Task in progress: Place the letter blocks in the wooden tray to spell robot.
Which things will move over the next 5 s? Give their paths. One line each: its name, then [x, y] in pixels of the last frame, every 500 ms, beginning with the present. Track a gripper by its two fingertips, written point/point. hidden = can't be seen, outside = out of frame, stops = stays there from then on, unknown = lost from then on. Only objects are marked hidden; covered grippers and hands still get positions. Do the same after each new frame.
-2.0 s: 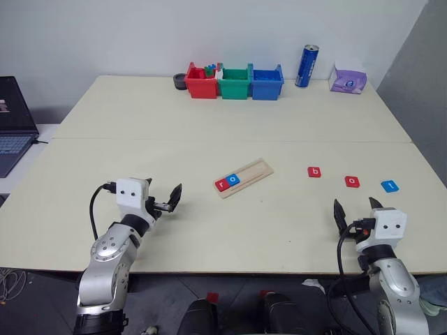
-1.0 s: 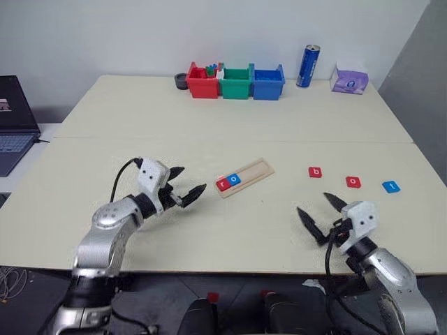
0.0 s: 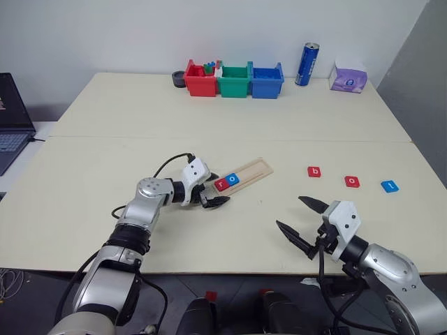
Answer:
wooden tray: [243, 178] [246, 179] [258, 208] [277, 231] stops
red letter r block: [222, 185] [226, 184] [233, 209] [249, 226] stops
blue letter o block: [233, 180] [237, 180] [247, 207] [265, 227] stops
left gripper: [219, 177]/[230, 198] [221, 178]/[232, 197] [231, 200]/[235, 224] [250, 215]/[249, 243] [251, 214]/[251, 244] [240, 209]/[238, 240] [234, 211]/[233, 244] [242, 215]/[241, 246] [246, 210]/[246, 241] [220, 195]/[225, 225] [203, 197]/[211, 225]
right gripper: [276, 221]/[298, 197] [274, 221]/[296, 197] [286, 239]/[307, 213] [316, 258]/[337, 230] [314, 257]/[334, 230] [312, 244]/[332, 217] [311, 242]/[328, 215] [307, 248]/[324, 221] [305, 247]/[322, 220] [301, 202]/[324, 186] [302, 177]/[327, 166]

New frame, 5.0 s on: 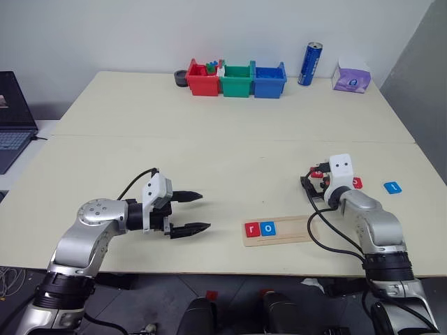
red letter b block: [314, 172] [321, 183] [333, 205] [344, 224] [344, 225] [344, 225] [341, 225] [298, 225] [289, 224] [283, 224] [282, 225]
left gripper: [203, 196]/[211, 225] [206, 202]/[211, 232] [213, 207]/[216, 239] [220, 211]/[221, 246] [221, 213]/[222, 248] [223, 213]/[224, 247] [223, 214]/[224, 248] [220, 215]/[220, 249] stops
right gripper: [302, 177]/[327, 166] [309, 186]/[331, 177] [324, 207]/[341, 201] [335, 227]/[353, 221] [329, 219]/[355, 203] [336, 239]/[346, 213] [336, 233]/[340, 218] [296, 233]/[296, 216] [286, 232]/[286, 216] [281, 232]/[280, 216] [280, 234]/[279, 215]

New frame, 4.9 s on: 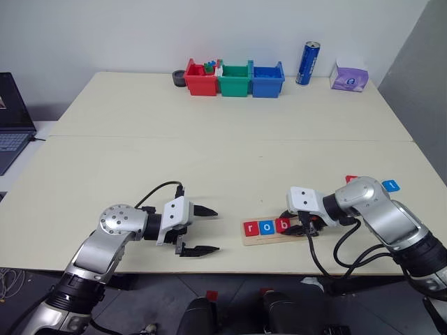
red letter o block: [352, 181] [352, 181] [352, 181] [352, 181] [352, 181] [352, 181] [352, 181] [354, 185] [358, 191] [347, 225] [344, 225]
right gripper: [280, 233]/[279, 216] [277, 240]/[273, 208] [306, 223]/[320, 197] [309, 230]/[322, 204] [312, 237]/[325, 211] [322, 226]/[339, 202] [327, 192]/[350, 179] [341, 184]/[362, 178] [350, 192]/[365, 188] [339, 227]/[353, 221] [335, 204]/[360, 198]

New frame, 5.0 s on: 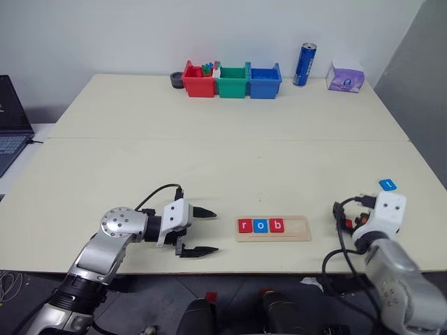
red letter o block: [344, 225] [344, 225] [350, 227] [360, 231] [361, 229] [360, 228] [358, 226] [323, 219] [295, 227] stops
right gripper: [335, 204]/[360, 198] [340, 241]/[355, 216] [339, 236]/[346, 214] [341, 226]/[342, 219] [336, 218]/[339, 211] [346, 228]/[356, 214] [352, 232]/[362, 217] [319, 226]/[323, 211] [293, 235]/[293, 218] stops

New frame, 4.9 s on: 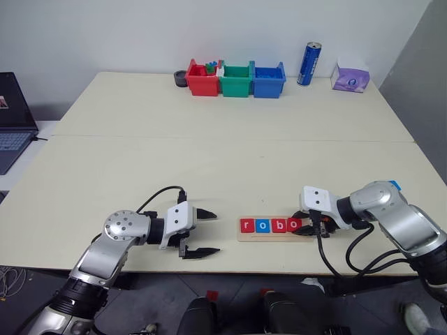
red letter b block: [277, 225] [277, 225] [277, 225] [277, 225] [277, 225] [277, 225] [274, 225] [270, 225] stops
red letter o block: [294, 225] [294, 225] [294, 225] [293, 225] [293, 225] [293, 225] [289, 225] [284, 225] stops
right gripper: [292, 232]/[292, 216] [299, 235]/[300, 220] [298, 238]/[299, 231] [293, 234]/[294, 231] [293, 230]/[293, 228] [300, 227]/[300, 224] [297, 227]/[297, 224] [291, 227]/[291, 225] [327, 199]/[345, 191] [365, 180]/[392, 171] [376, 182]/[395, 176]

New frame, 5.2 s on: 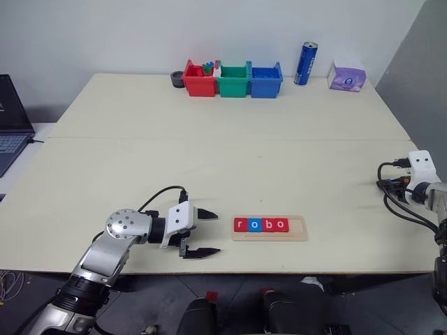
blue letter t block: [388, 184] [364, 199] [340, 217] [340, 218] [340, 218] [340, 218] [338, 217] [308, 227] [301, 224] [297, 223] [295, 223]
right gripper: [378, 184]/[393, 179] [355, 199]/[371, 195] [332, 216]/[349, 213] [330, 186]/[356, 184] [336, 221]/[354, 200] [336, 227]/[344, 202] [337, 225]/[340, 211] [308, 236]/[309, 219] [302, 232]/[302, 216] [298, 232]/[298, 215] [296, 232]/[295, 215]

